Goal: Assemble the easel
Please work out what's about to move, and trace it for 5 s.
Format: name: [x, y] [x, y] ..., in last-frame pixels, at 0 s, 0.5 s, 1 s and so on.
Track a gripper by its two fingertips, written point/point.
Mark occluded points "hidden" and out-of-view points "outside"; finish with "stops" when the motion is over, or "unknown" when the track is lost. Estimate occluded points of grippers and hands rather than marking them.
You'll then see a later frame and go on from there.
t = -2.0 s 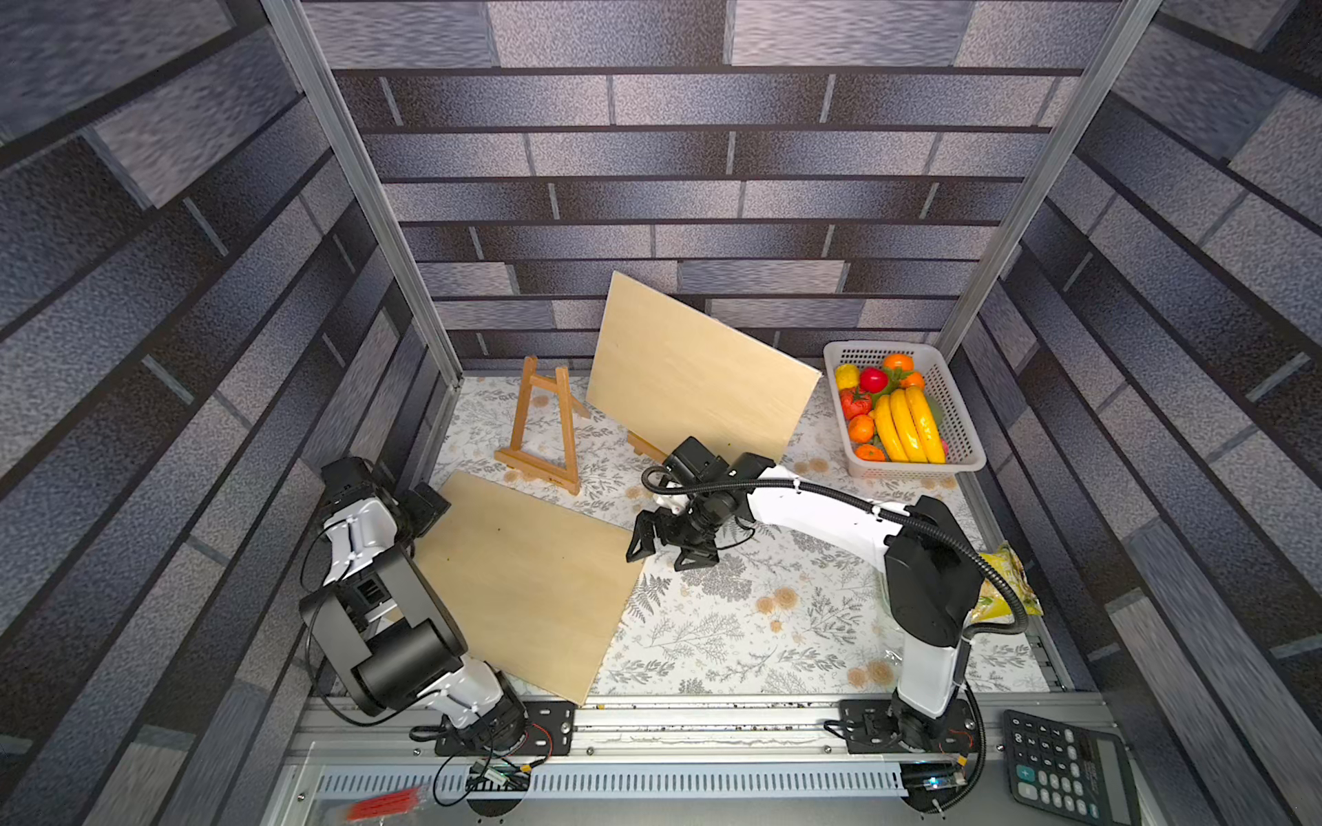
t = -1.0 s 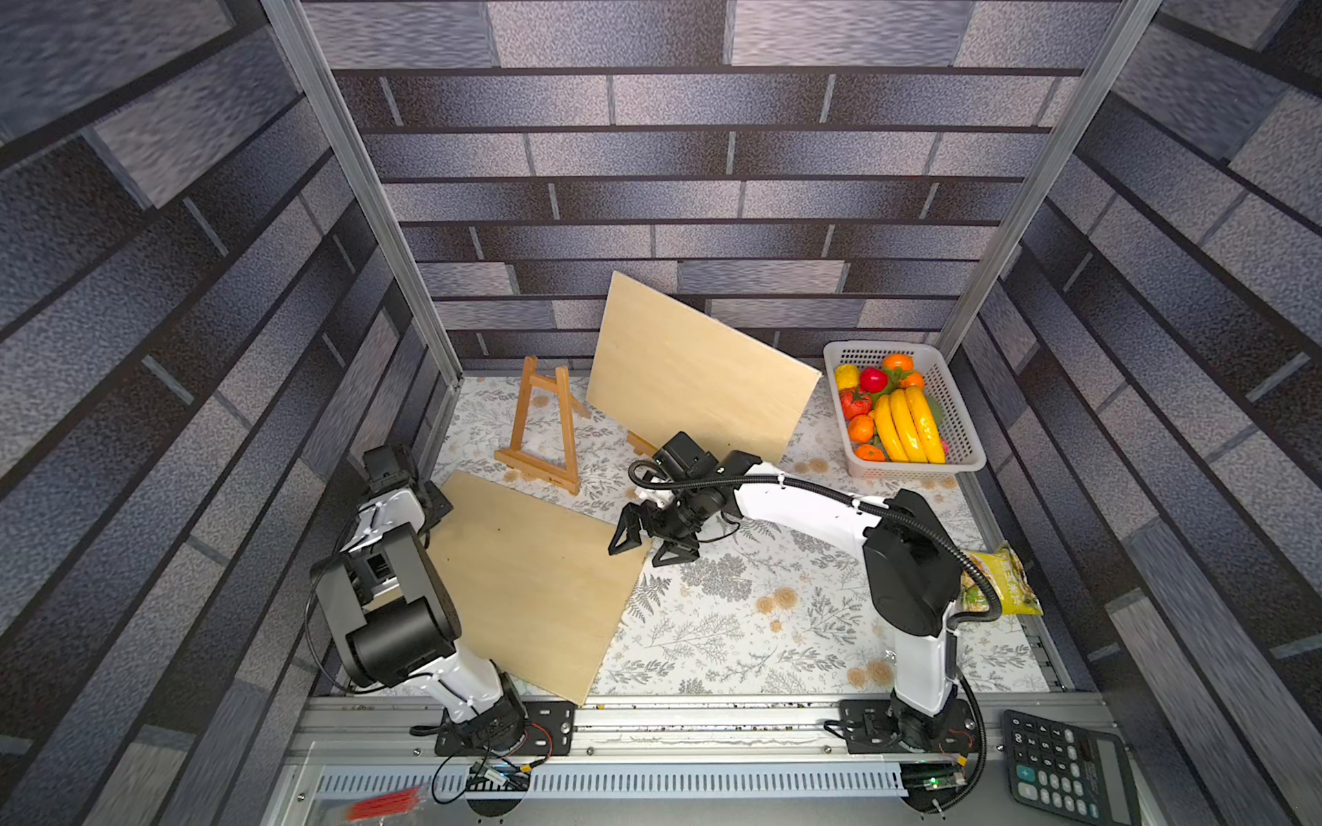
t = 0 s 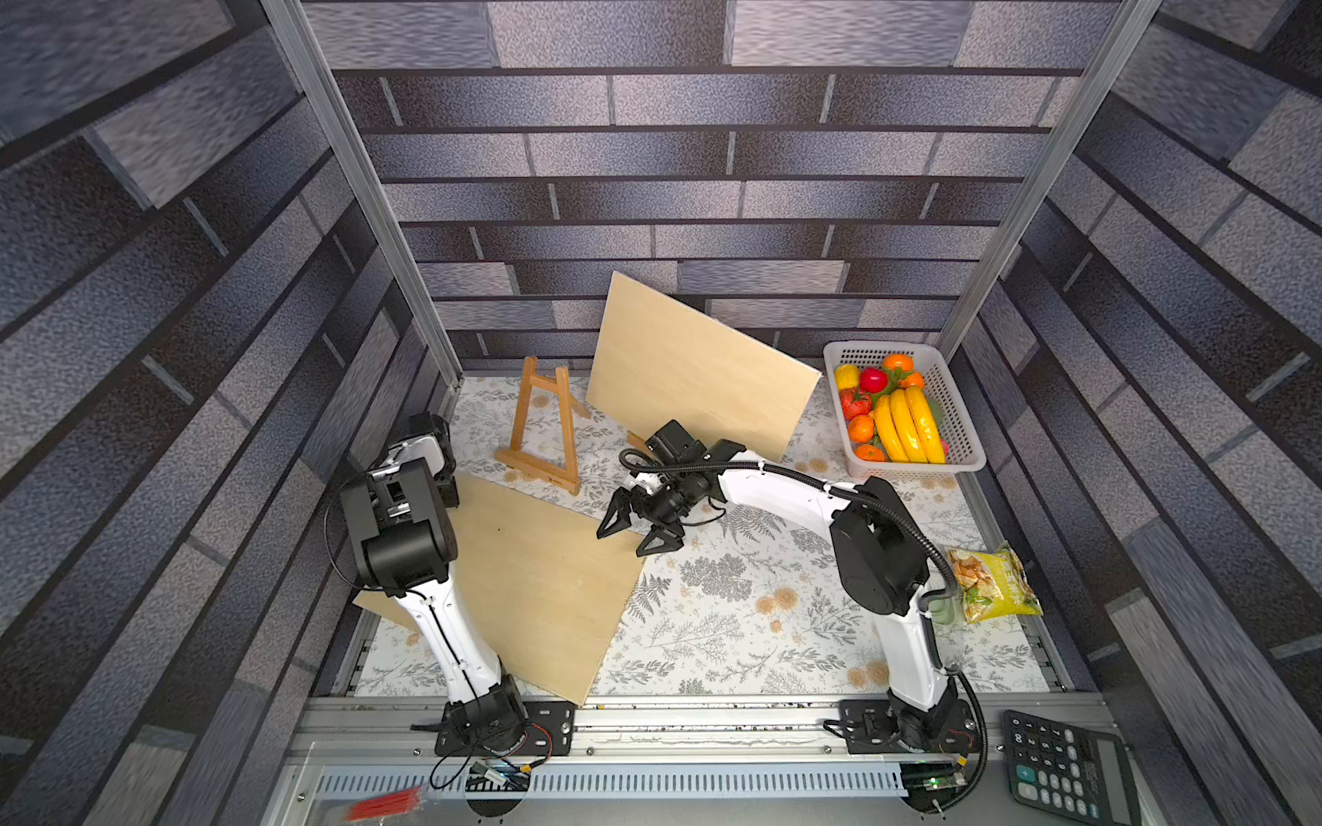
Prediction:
light plywood board: [510, 574] [514, 576] [533, 586] [549, 592] [566, 599] [583, 604] [587, 605] [580, 595] [573, 586] [568, 578] [564, 574]
robot's left gripper: [417, 519]/[417, 519] [407, 525]/[407, 525] [425, 539]/[425, 539] [432, 551]/[432, 551] [449, 564]/[449, 564] [471, 559]/[471, 559] [480, 560]/[480, 560] [484, 559]/[484, 559] [480, 556]/[480, 555] stops
robot's right gripper: [600, 534]/[637, 552] [599, 533]/[635, 553] [630, 549]/[673, 563] [665, 586]/[711, 601] [673, 615]/[717, 636] [654, 650]/[697, 676] [650, 678]/[690, 707] [646, 681]/[676, 693] [645, 667]/[671, 668] [630, 666]/[655, 662] [627, 659]/[649, 653]

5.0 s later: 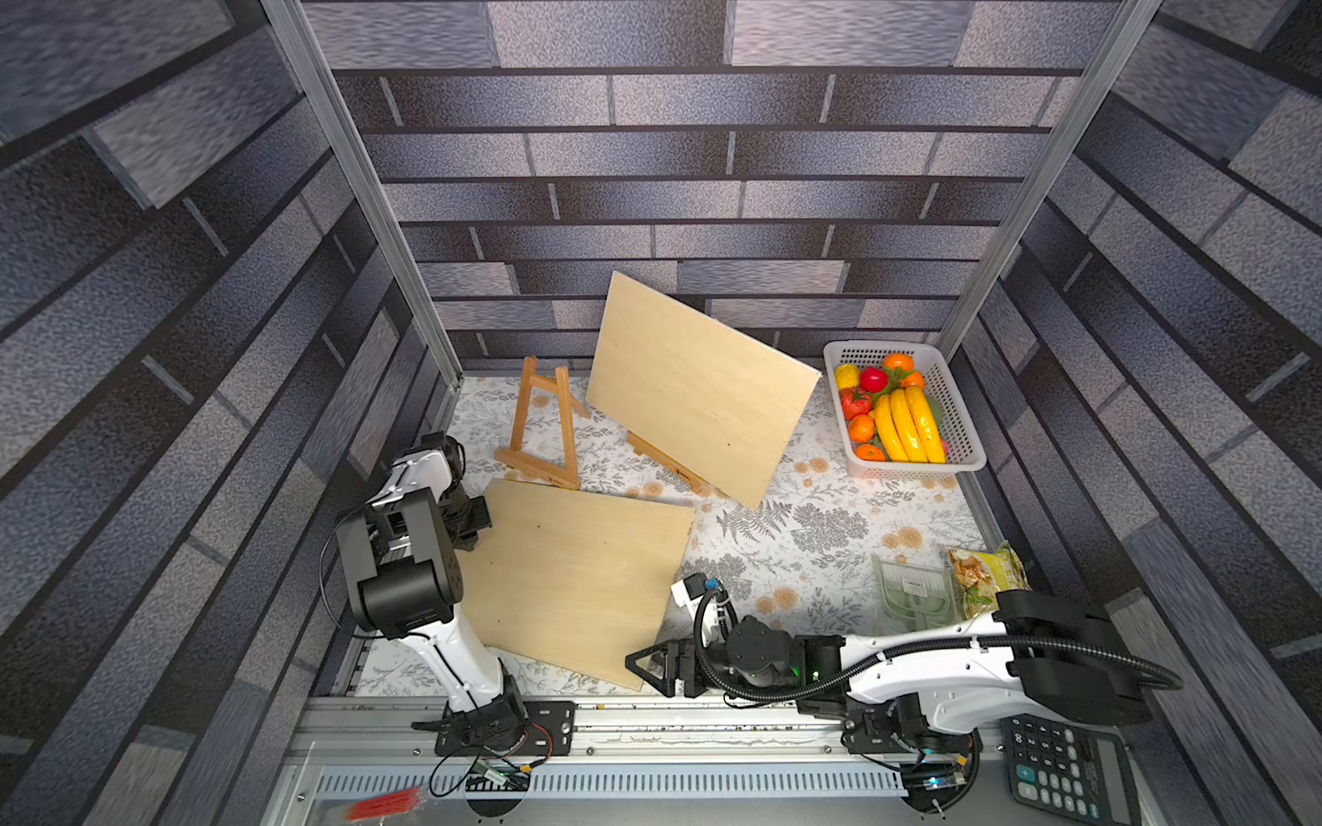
light plywood board: [564, 574] [564, 571] [562, 567] [580, 566] [626, 562] [668, 545] [694, 539] [692, 541] [685, 543] [674, 546] [666, 544]
robot's left gripper: [474, 550]/[474, 550] [465, 553]/[485, 541] [464, 550]/[506, 520] [465, 549]/[505, 520] [486, 575]/[527, 540] [533, 549]/[564, 513] [551, 546]/[568, 513] [513, 493]/[553, 474] [599, 430]/[648, 464] [617, 418]/[651, 479] [642, 482]/[643, 509]
robot's right gripper: [626, 658]/[649, 652] [629, 655]/[650, 647] [617, 640]/[634, 631] [611, 632]/[614, 633] [716, 627]/[719, 629] [758, 614]/[761, 613] [799, 617]/[802, 614] [794, 619]/[796, 616] stops

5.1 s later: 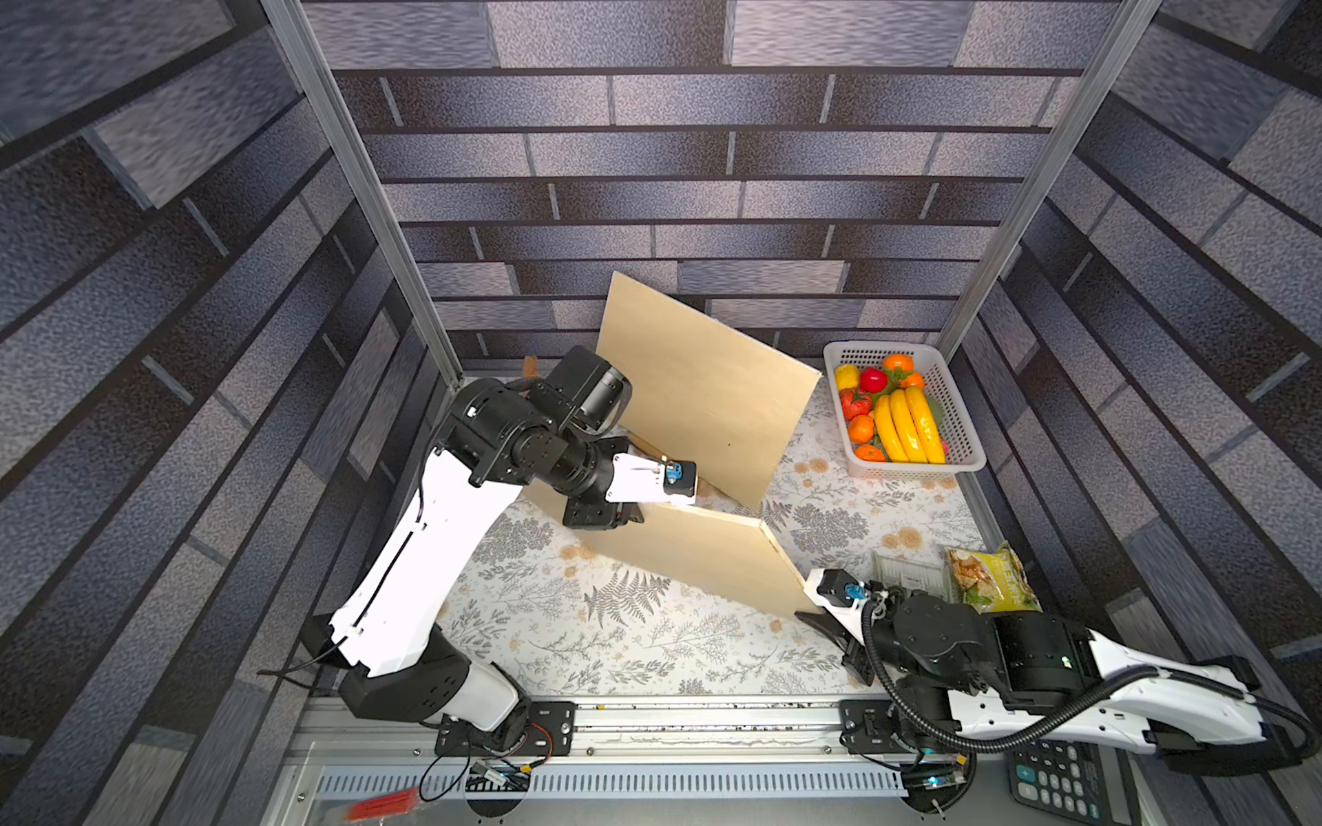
light plywood board: [665, 543] [668, 533] [670, 540] [670, 548] [644, 560] [610, 576] [615, 548] [610, 531] [604, 522] [608, 522] [618, 534]
robot's left gripper: [648, 499]/[647, 507] [654, 503]/[653, 512] [656, 520]/[655, 529] [658, 523]/[656, 533] [602, 431]/[635, 485] [413, 407]/[493, 403] [429, 423]/[498, 409] [460, 468]/[514, 440] [525, 615]/[540, 555] [531, 594]/[525, 538] [424, 478]/[436, 421]
robot's right gripper: [794, 617]/[797, 611] [779, 603]/[801, 568] [772, 583]/[781, 560] [742, 567]/[743, 563] [729, 562]/[731, 557] [711, 568]/[713, 563] [695, 524]/[697, 520] [682, 482]/[684, 480] [679, 467]/[681, 465] [680, 465]/[682, 463] [700, 498]/[701, 494]

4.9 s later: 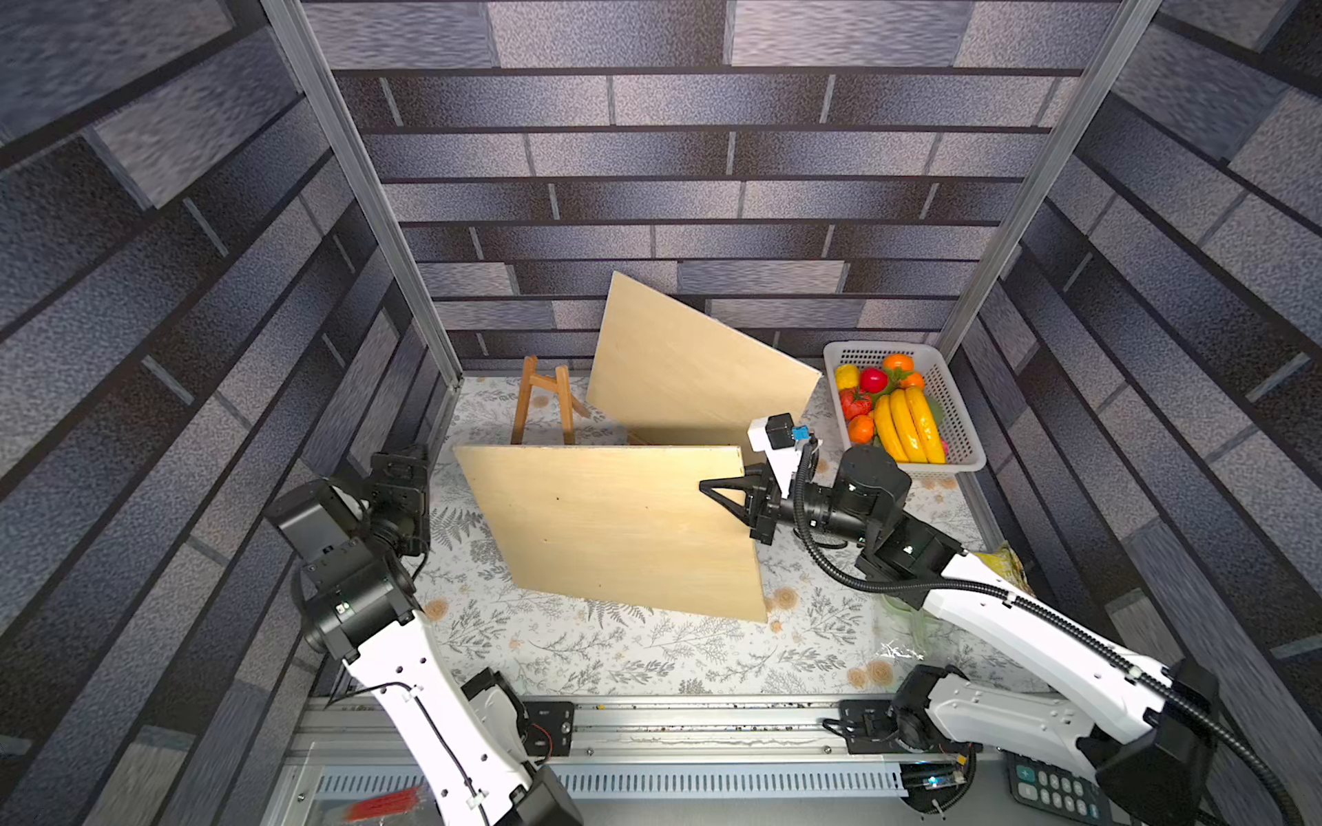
light plywood board: [620, 531] [614, 543] [611, 541] [606, 534] [597, 521] [579, 482] [572, 463] [568, 464] [561, 475] [555, 485] [547, 495]
robot's left gripper: [427, 501]/[426, 445] [465, 491]/[480, 429] [491, 536]/[491, 475] [487, 518]/[488, 491] [472, 503]/[472, 495] [451, 437]/[451, 425] [456, 361]/[455, 349] [448, 317]/[446, 306] [446, 412]/[453, 349] [461, 439]/[474, 379] [449, 452]/[469, 391]
robot's right gripper: [699, 486]/[701, 483] [700, 508]/[701, 503] [700, 513]/[700, 509] [690, 527]/[691, 522] [683, 523]/[683, 516] [674, 486]/[675, 479] [648, 446]/[650, 441] [637, 461]/[639, 458] [634, 469]/[636, 465] [624, 488]/[626, 483] [622, 496]/[623, 492]

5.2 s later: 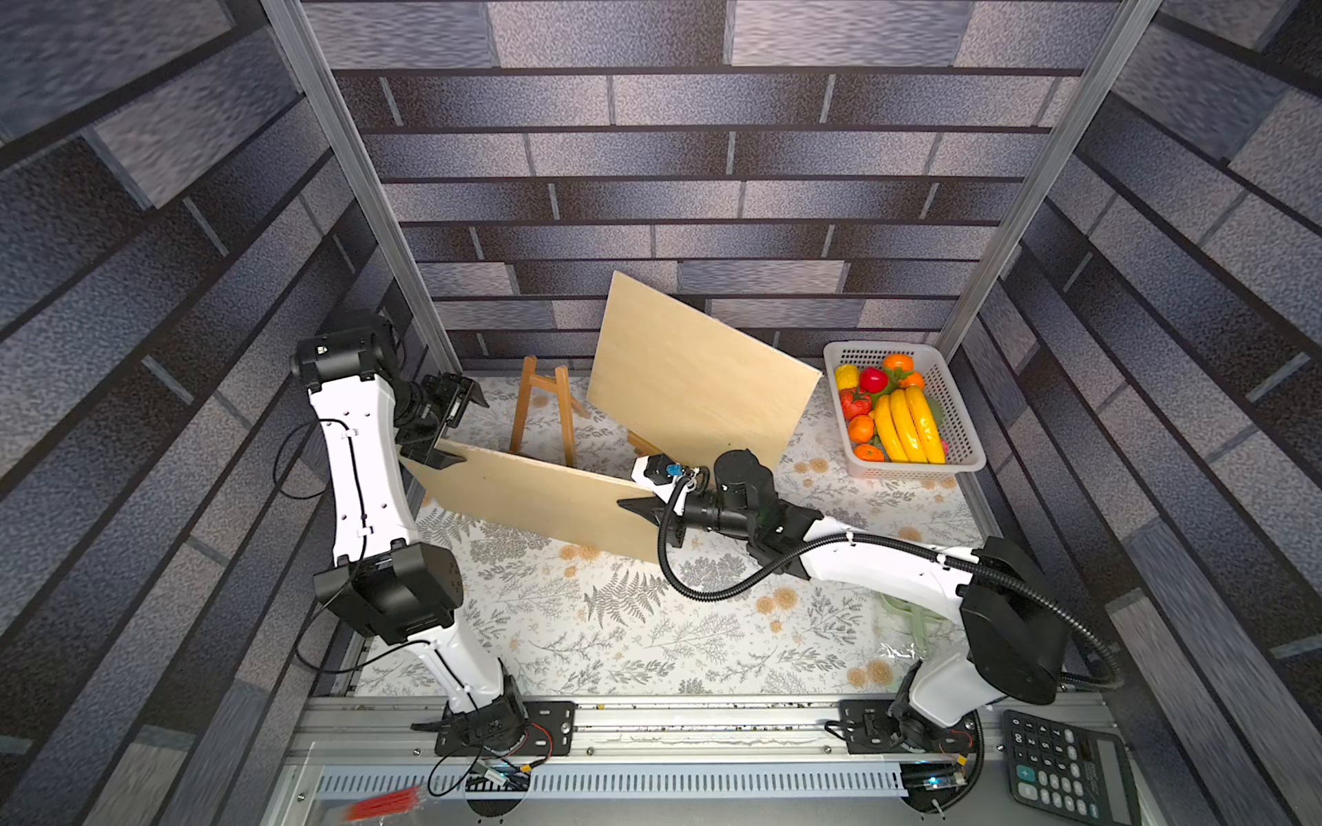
light plywood board: [543, 500] [552, 510] [550, 501] [551, 465] [554, 431] [551, 431] [539, 436] [527, 433] [529, 422] [540, 408] [556, 404]
robot's left gripper: [462, 458]/[484, 408] [474, 485]/[478, 478] [466, 486]/[472, 476] [458, 437]/[463, 426] [466, 402]/[471, 391] [466, 397]/[471, 387] [457, 405]/[469, 365] [399, 390]/[400, 325] [419, 387]/[426, 324] [462, 467]/[468, 404] [462, 472]/[466, 410]
robot's right gripper: [617, 503]/[619, 499] [616, 512]/[617, 507] [612, 512]/[614, 507] [614, 479]/[615, 473] [616, 456]/[618, 449] [606, 453]/[609, 446] [605, 455]/[608, 449] [607, 440]/[609, 436] [609, 429]/[612, 426] [613, 417]/[616, 414] [617, 450]/[632, 436]

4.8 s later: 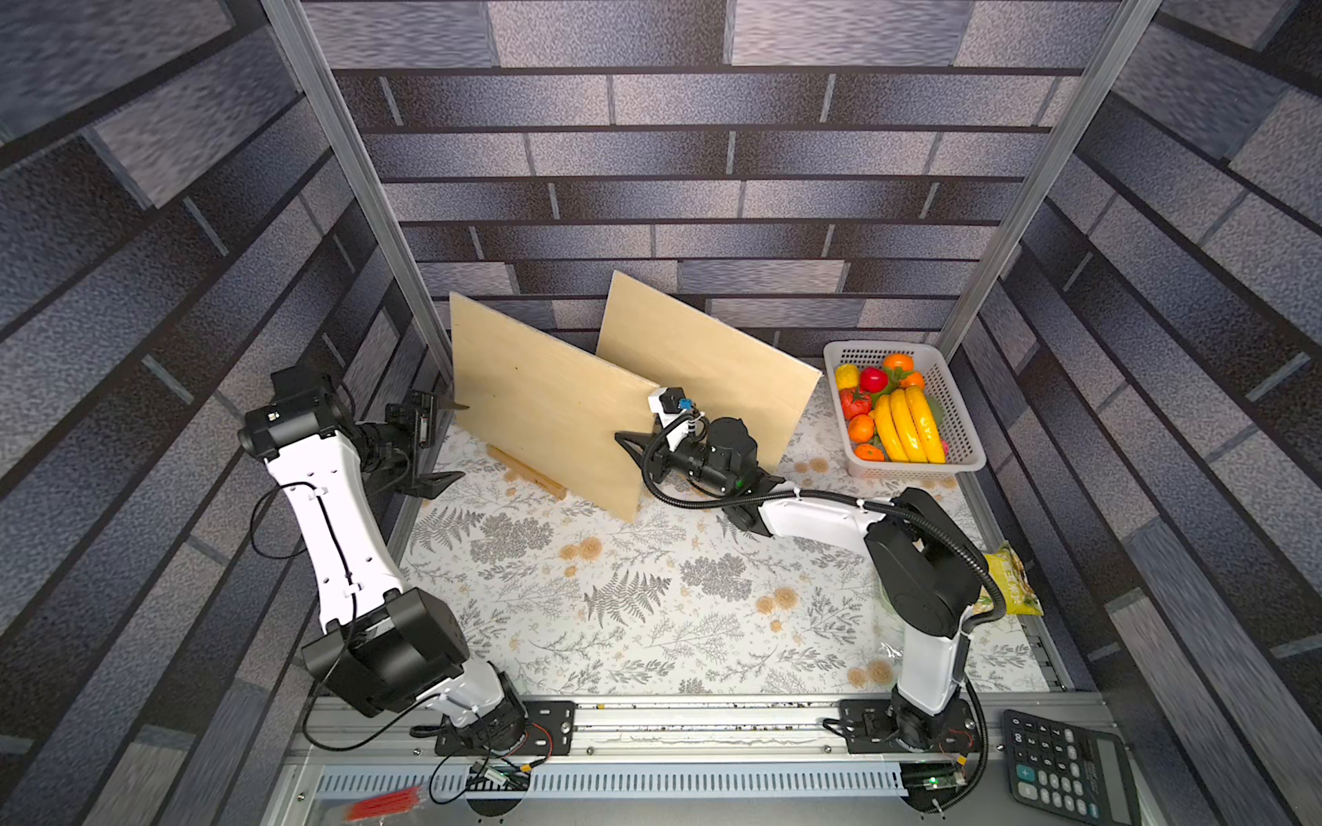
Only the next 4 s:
robot's left gripper: [461, 472]/[465, 409] [469, 480]/[471, 418] [452, 473]/[458, 412] [442, 513]/[481, 469] [471, 513]/[519, 494] [485, 488]/[532, 477] [495, 481]/[542, 473] stops
robot's right gripper: [615, 436]/[628, 423] [620, 462]/[644, 439] [665, 464]/[701, 441] [812, 452]/[866, 445] [838, 481]/[890, 482] [819, 492]/[866, 487] [824, 489]/[873, 486] [836, 477]/[885, 479] [836, 477]/[885, 479]

